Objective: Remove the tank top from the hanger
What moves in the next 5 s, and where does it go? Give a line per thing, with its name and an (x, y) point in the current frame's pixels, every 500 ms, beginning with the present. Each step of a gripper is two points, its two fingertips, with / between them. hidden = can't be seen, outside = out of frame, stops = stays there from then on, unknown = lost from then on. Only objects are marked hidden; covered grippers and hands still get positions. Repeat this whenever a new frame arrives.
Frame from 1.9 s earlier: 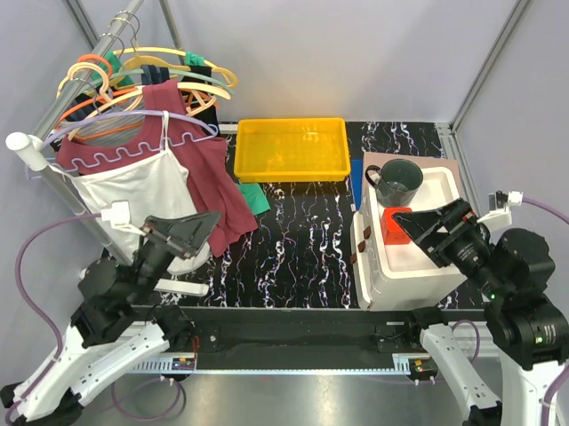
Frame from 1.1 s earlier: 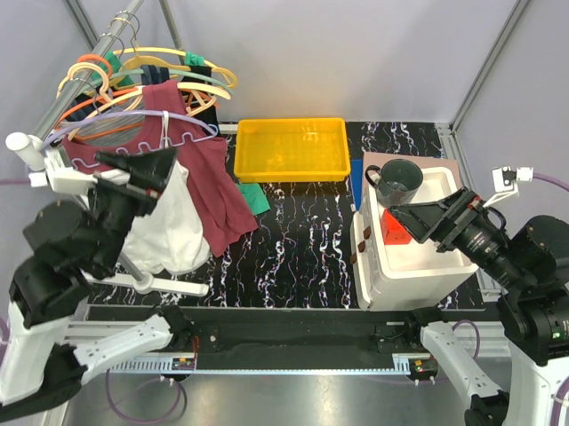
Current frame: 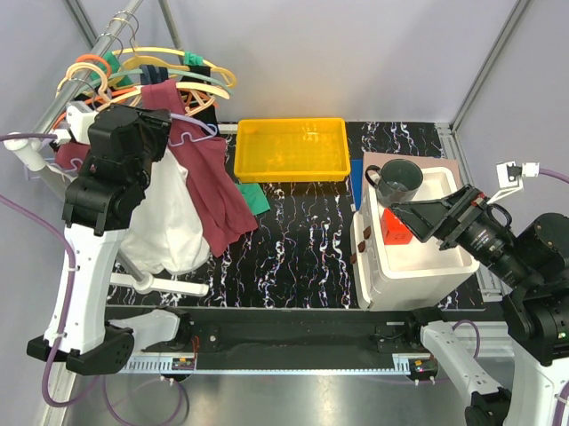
white tank top: (149, 209) (149, 209) (149, 209) (136, 209) (127, 209) (139, 211) (162, 216) (182, 222) (199, 226) (207, 228) (218, 232)
lavender hanger with wavy bar: (121, 133) (121, 133) (120, 133) (101, 125) (94, 129) (125, 148) (171, 166) (203, 176) (209, 181) (213, 184) (235, 191)
robot's left gripper: (161, 128)/(165, 112) (143, 123)/(149, 107) (148, 117)/(153, 105) (150, 110)/(150, 110) (136, 109)/(136, 109) (186, 140)/(186, 140) (220, 163)/(220, 163) (262, 178)/(262, 178) (266, 179)/(266, 179) (261, 183)/(261, 183) (279, 196)/(281, 195)
robot's right gripper: (392, 202)/(409, 207) (391, 202)/(408, 206) (394, 204)/(412, 206) (398, 203)/(416, 203) (396, 202)/(415, 202) (393, 201)/(412, 202) (368, 199)/(388, 192) (295, 225)/(317, 206) (264, 236)/(288, 216) (268, 224)/(288, 210) (276, 228)/(277, 227)

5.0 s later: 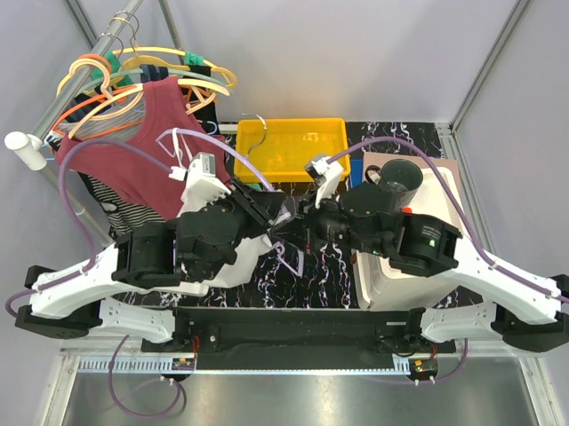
white tank top: (219, 233) (250, 230) (274, 234) (284, 243) (288, 250) (288, 251) (291, 250) (293, 248) (292, 246) (286, 239) (289, 249)
lavender hanger with wavy bar: (236, 192) (269, 197) (291, 205) (300, 213) (303, 220) (303, 221) (305, 218) (308, 215) (313, 211) (322, 200) (307, 167)
robot's left gripper: (279, 197)/(283, 194) (184, 185)/(193, 182) (219, 178)/(237, 177) (228, 169)/(241, 167) (238, 163)/(248, 162) (232, 169)/(246, 167) (241, 161)/(245, 161) (241, 164)/(243, 164) (228, 147)/(228, 147) (206, 152)/(206, 152) (221, 160)/(223, 159)
robot's right gripper: (278, 229)/(280, 227) (320, 244)/(322, 243) (335, 255)/(337, 254) (347, 262)/(348, 260) (350, 267)/(351, 265) (351, 267)/(351, 265) (352, 265)/(353, 264) (351, 264)/(352, 262) (361, 264)/(362, 262) (367, 253)/(368, 252) (341, 219)/(342, 218)

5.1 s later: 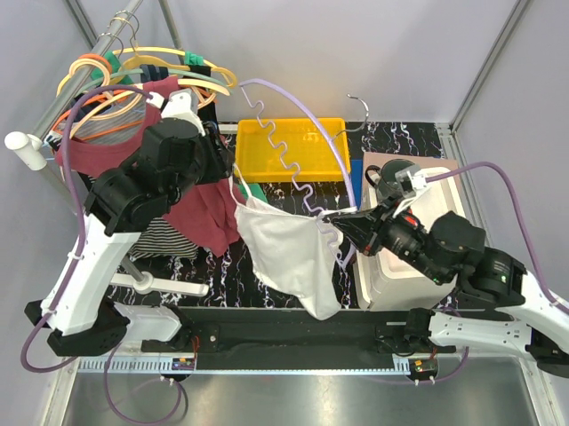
white tank top: (290, 251) (312, 269) (311, 271) (306, 272) (301, 267) (294, 263) (285, 259) stops
lavender hanger with wavy bar: (304, 161) (299, 160) (287, 161) (284, 157) (276, 133) (261, 116) (250, 116) (243, 121) (240, 140) (262, 156) (259, 170)
robot's left gripper: (218, 159)/(232, 156) (258, 148)/(275, 144) (308, 155)/(325, 152) (320, 151)/(327, 151) (324, 139)/(325, 139) (311, 119)/(312, 119) (297, 91)/(297, 91) (277, 80)/(277, 79) (272, 103)/(272, 102) (273, 128)/(272, 124) (211, 202)/(209, 204)
robot's right gripper: (336, 217)/(337, 216) (330, 215)/(331, 214) (322, 218)/(324, 217) (316, 218)/(318, 217) (310, 222)/(325, 212) (311, 229)/(337, 207) (289, 226)/(315, 201) (333, 215)/(358, 193) (298, 209)/(320, 189) (299, 214)/(301, 212) (318, 227)/(320, 225)

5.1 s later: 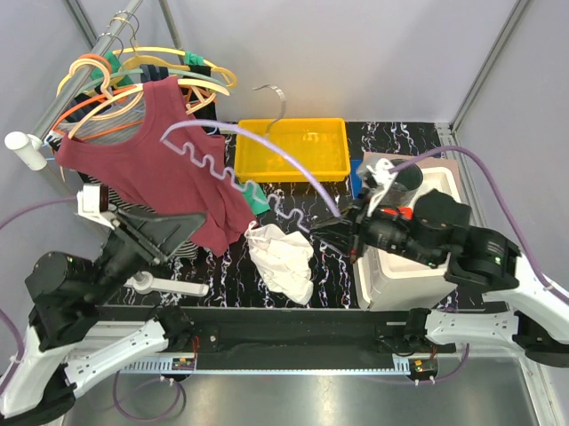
lavender hanger with wavy bar: (255, 173) (171, 180) (122, 168) (106, 172) (97, 178) (90, 181) (94, 188) (97, 194) (100, 185) stops
robot's left gripper: (208, 213)/(207, 215) (177, 252)/(175, 252) (161, 261)/(156, 261) (159, 260)/(154, 260) (152, 264)/(146, 265) (157, 272)/(151, 274) (167, 276)/(163, 279) (207, 264)/(210, 266) (255, 227)/(258, 235) (313, 206)/(334, 215) (281, 254)/(307, 264)
robot's right gripper: (313, 227)/(314, 225) (246, 223)/(248, 221) (186, 198)/(187, 196) (179, 196)/(180, 194) (165, 207)/(166, 204) (158, 211)/(159, 208) (156, 229)/(167, 212) (200, 222)/(220, 192) (290, 220)/(316, 195) (320, 214)/(349, 196) (348, 212)/(377, 196)

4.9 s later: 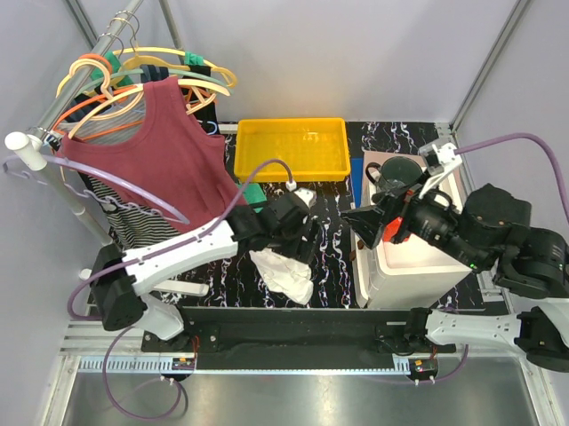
white tank top: (283, 261) (283, 261) (288, 257) (318, 154) (311, 135) (299, 145) stops
lavender hanger with wavy bar: (98, 185) (100, 185) (96, 188) (96, 187) (102, 175) (103, 173) (102, 177) (100, 186) (98, 184) (98, 181) (98, 177)
robot's left gripper: (285, 247)/(311, 257) (273, 265)/(297, 274) (294, 255)/(294, 255) (311, 135)/(311, 135) (305, 115)/(305, 115) (301, 119)/(322, 116) (290, 135)/(313, 135) (215, 160)/(234, 159) (179, 121)/(201, 105) (209, 102)/(225, 79) (208, 96)/(213, 77)
robot's right gripper: (342, 212)/(371, 196) (357, 216)/(385, 202) (368, 223)/(395, 210) (387, 218)/(414, 207) (395, 205)/(424, 197) (382, 205)/(413, 197) (341, 207)/(374, 195) (291, 157)/(328, 145) (252, 134)/(286, 122) (304, 161)/(338, 150) (308, 177)/(340, 166)

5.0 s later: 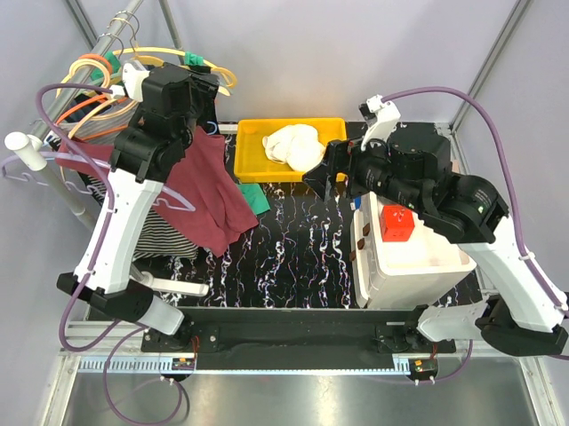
lavender hanger with wavy bar: (98, 177) (100, 179) (101, 182) (101, 182) (98, 180) (97, 179) (99, 181) (106, 182) stops
maroon tank top: (172, 169) (172, 169) (172, 169) (171, 169) (166, 170) (170, 173) (193, 178) (230, 184) (273, 209) (289, 214) (299, 223)
cream plastic hanger: (144, 98) (144, 98) (144, 98) (142, 98) (137, 94) (154, 98) (203, 121) (258, 145) (305, 180) (333, 188) (340, 201)
robot's left gripper: (207, 96)/(213, 77) (206, 93)/(212, 77) (208, 88)/(214, 75) (211, 82)/(211, 81) (210, 81)/(210, 80) (250, 100)/(251, 100) (291, 151)/(291, 151) (328, 203)/(328, 203) (346, 261)/(347, 262) (366, 278)/(366, 279) (341, 265)/(363, 287)
robot's right gripper: (306, 176)/(339, 166) (321, 173)/(354, 161) (327, 173)/(360, 160) (334, 169)/(367, 157) (326, 171)/(359, 159) (327, 175)/(359, 162) (356, 203)/(388, 193) (360, 209)/(390, 203) (324, 196)/(348, 195) (321, 213)/(336, 210) (332, 220)/(335, 220)

